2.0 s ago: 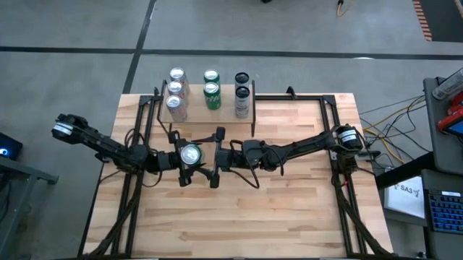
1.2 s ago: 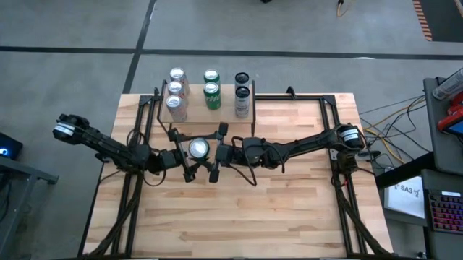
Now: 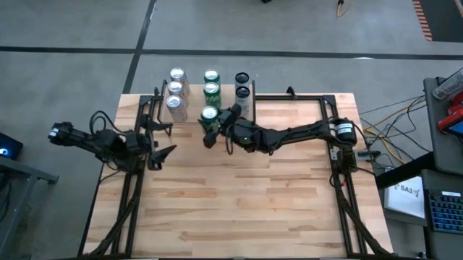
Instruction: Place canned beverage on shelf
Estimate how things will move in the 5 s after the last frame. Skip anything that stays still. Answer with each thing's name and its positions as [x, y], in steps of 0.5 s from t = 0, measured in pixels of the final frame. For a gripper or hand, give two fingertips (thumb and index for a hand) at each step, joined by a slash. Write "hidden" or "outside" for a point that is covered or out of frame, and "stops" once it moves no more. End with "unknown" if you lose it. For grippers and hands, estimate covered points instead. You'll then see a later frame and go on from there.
robot's left gripper: [173, 126]/[176, 145] [161, 120]/[165, 139] [160, 120]/[163, 139] [160, 119]/[164, 137] [160, 119]/[164, 137] [160, 119]/[164, 137] [160, 118]/[165, 137] [160, 118]/[165, 137] [161, 119]/[166, 138] [167, 123]/[173, 142] [185, 136]/[189, 153]
robot's right gripper: [200, 117]/[210, 107] [204, 112]/[215, 104] [201, 113]/[213, 105] [201, 112]/[213, 103] [202, 110]/[213, 102] [203, 108]/[215, 100] stops

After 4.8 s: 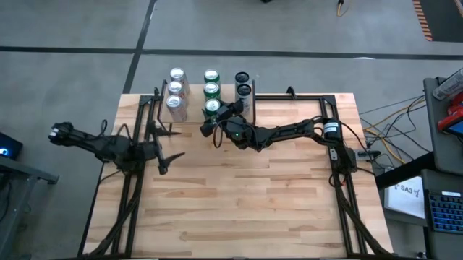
robot's left gripper: [180, 134]/[184, 152] [190, 137]/[194, 154] [195, 136]/[198, 153] [205, 135]/[208, 151] [209, 134]/[212, 148] [213, 132]/[217, 145] [214, 129]/[220, 141] [214, 125]/[220, 137] stops

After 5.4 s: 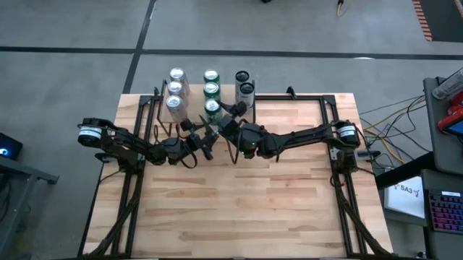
robot's left gripper: [212, 123]/[220, 134] [212, 123]/[220, 134] [212, 123]/[220, 134] [212, 123]/[220, 134] [212, 123]/[220, 134] [212, 123]/[220, 134] [212, 122]/[220, 134] [212, 123]/[220, 135] [209, 130]/[218, 142] [200, 125]/[209, 139] [192, 116]/[203, 128]
robot's right gripper: [201, 113]/[215, 100] [217, 121]/[221, 117] [219, 118]/[219, 118] [221, 120]/[221, 120] [215, 119]/[215, 119] [215, 116]/[215, 116] [214, 115]/[214, 114] [213, 118]/[213, 118] [231, 104]/[231, 104] [245, 64]/[245, 64] [256, 45]/[256, 45]

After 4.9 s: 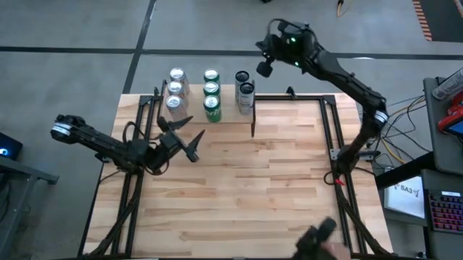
human hand: [321, 246]/[324, 238] [302, 246]/[301, 230] [293, 241]/[293, 228] [291, 248]/[291, 234] [291, 253]/[290, 240] outside outside [289, 258]/[288, 252] outside outside outside
robot's right gripper: [256, 44]/[256, 44] [252, 53]/[252, 53] [245, 63]/[245, 63] [243, 68]/[243, 68] [243, 73]/[243, 73] [245, 74]/[245, 74] [248, 67]/[248, 67] [240, 76]/[240, 76] [243, 79]/[243, 79] [245, 80]/[245, 80] [246, 82]/[246, 82]

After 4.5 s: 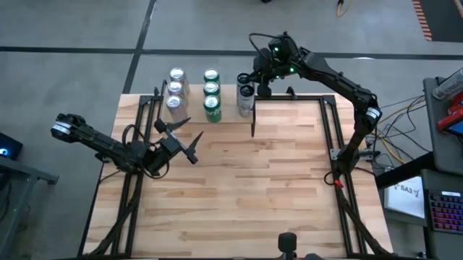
robot's left gripper: [191, 118]/[202, 131] [191, 119]/[202, 131] [191, 120]/[202, 133] [185, 121]/[197, 134] [183, 123]/[194, 136] [183, 124]/[195, 136] [176, 118]/[189, 130] [175, 117]/[187, 129] [173, 117]/[185, 128] [161, 123]/[173, 137] [160, 122]/[171, 137]
robot's right gripper: [245, 80]/[245, 80] [246, 82]/[246, 82] [248, 82]/[248, 82] [251, 81]/[251, 81] [242, 76]/[242, 76] [245, 77]/[245, 77] [249, 79]/[249, 79] [250, 79]/[250, 79] [247, 85]/[247, 85] [256, 96]/[256, 96] [257, 93]/[257, 93]

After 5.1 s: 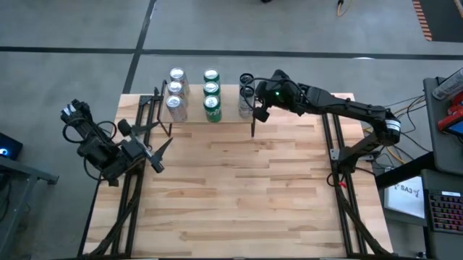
robot's left gripper: [160, 122]/[171, 137] [160, 122]/[172, 137] [161, 123]/[172, 138] [161, 123]/[172, 138] [168, 131]/[179, 146] [159, 102]/[163, 106] [176, 101]/[176, 101] [173, 104]/[173, 104] [170, 103]/[170, 103] [172, 104]/[172, 104] [175, 105]/[175, 105]
robot's right gripper: [255, 92]/[255, 92] [256, 89]/[256, 89] [240, 94]/[240, 94] [245, 94]/[245, 94] [241, 95]/[241, 95] [239, 105]/[239, 105] stops

